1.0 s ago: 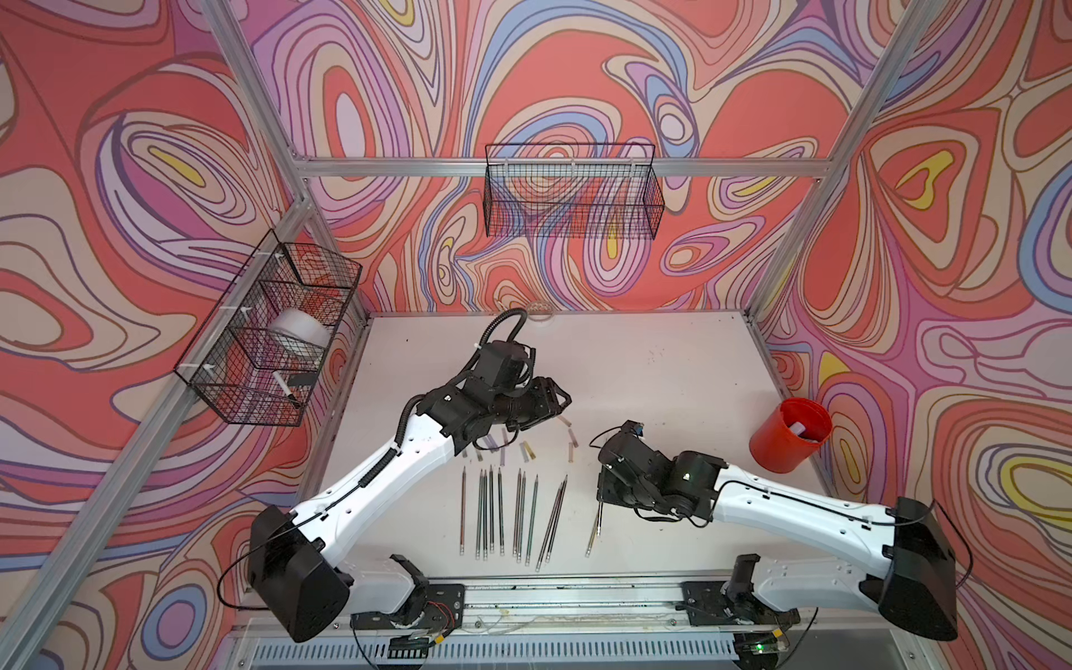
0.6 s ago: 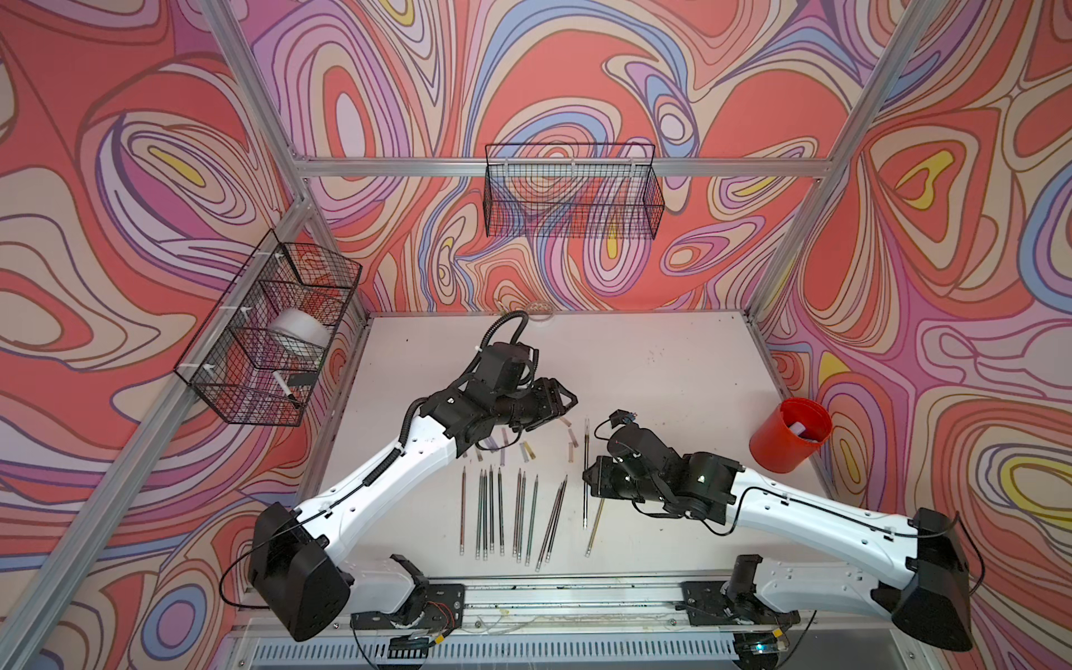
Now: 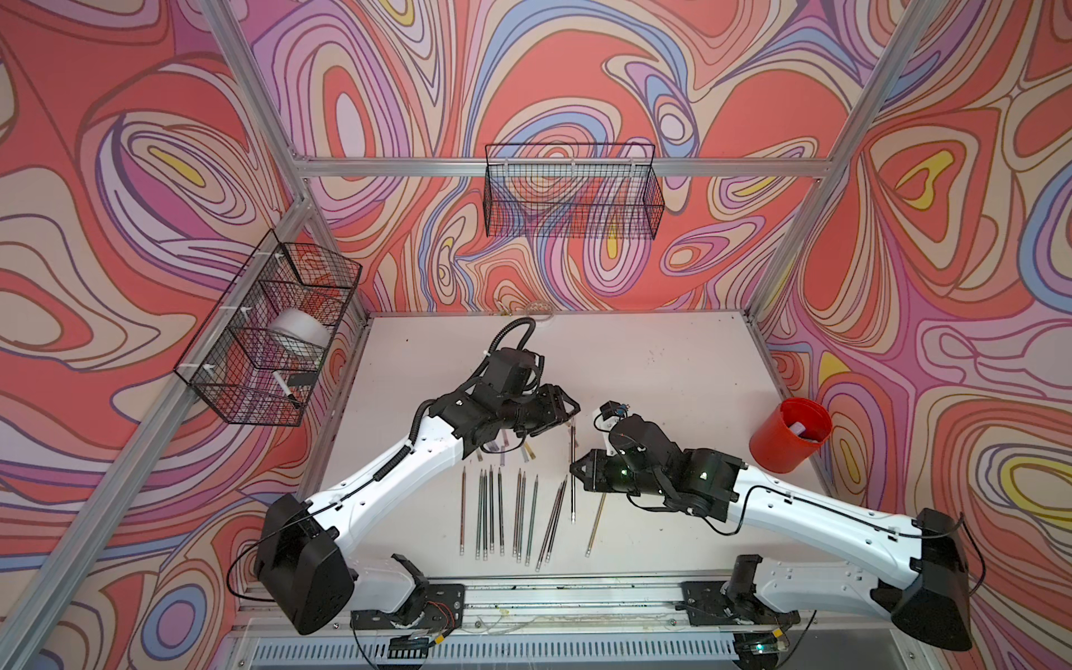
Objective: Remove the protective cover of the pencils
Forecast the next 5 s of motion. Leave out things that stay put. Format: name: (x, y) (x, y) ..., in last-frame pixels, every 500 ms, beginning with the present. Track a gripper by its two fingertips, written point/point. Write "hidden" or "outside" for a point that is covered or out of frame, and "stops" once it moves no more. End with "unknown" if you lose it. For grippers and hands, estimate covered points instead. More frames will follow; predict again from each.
dark pencil: (573, 472) (566, 467) (572, 469) (577, 471) (579, 471) (585, 495) (589, 509) (589, 518) (579, 520) (571, 520) (569, 519)
small translucent pencil cap: (573, 425) (566, 420) (569, 422) (571, 422) (573, 415) hidden hidden hidden hidden (551, 446) (551, 446)
robot's left gripper: (563, 417)/(580, 409) (572, 417)/(580, 413) (571, 416)/(574, 415) (576, 415)/(579, 414) (579, 409)/(582, 408) (551, 390)/(555, 389) (548, 425)/(551, 424) (549, 440)/(553, 438) stops
robot's right gripper: (571, 469)/(572, 469) (566, 466)/(567, 466) (565, 465)/(568, 465) (562, 465)/(563, 465) (565, 462)/(566, 462) (571, 487)/(572, 487) (582, 509)/(583, 509) (582, 519)/(584, 519) (575, 518)/(576, 518) (569, 516)/(574, 518) (568, 509)/(578, 511)

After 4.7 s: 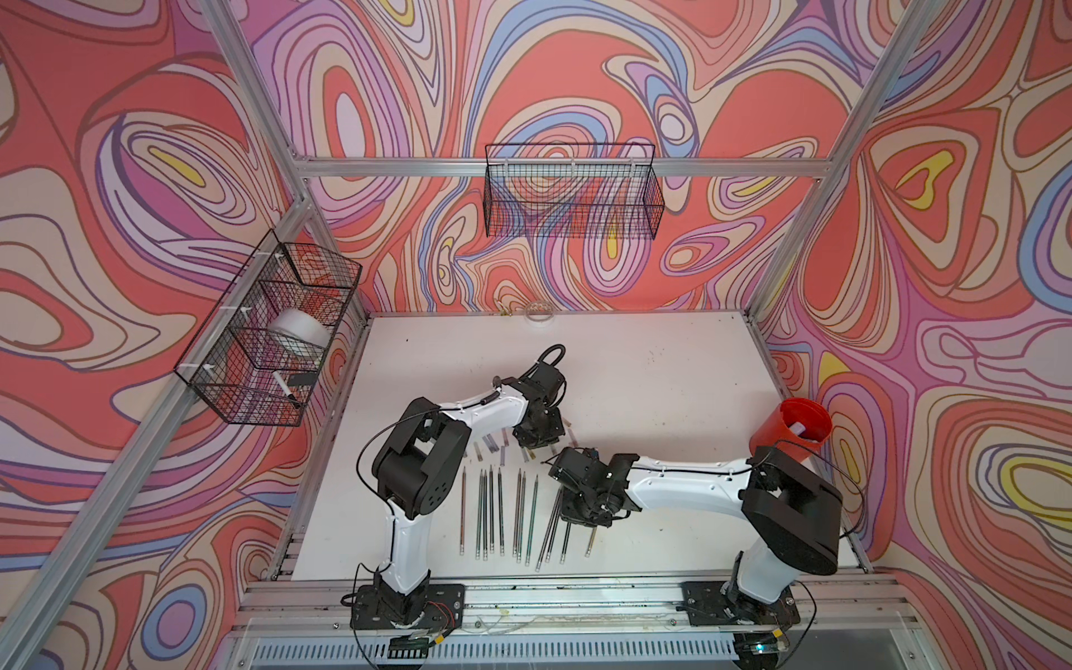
robot's left gripper: (549, 444)/(556, 441) (540, 413)/(560, 407) (405, 414)/(449, 395) (388, 429)/(429, 412) (396, 418)/(436, 405) (392, 427)/(433, 414) (399, 418)/(439, 411) (404, 408)/(444, 402) (404, 408)/(444, 403) (404, 408)/(444, 403) (413, 406)/(453, 404)
robot's right gripper: (569, 516)/(573, 517) (574, 483)/(590, 486) (642, 407)/(687, 421) (687, 402)/(729, 413) (683, 388)/(720, 394) (687, 383)/(725, 390) (686, 383)/(724, 390) (685, 381)/(723, 388) (685, 384)/(723, 391) (683, 384)/(721, 390) (684, 399)/(723, 405)

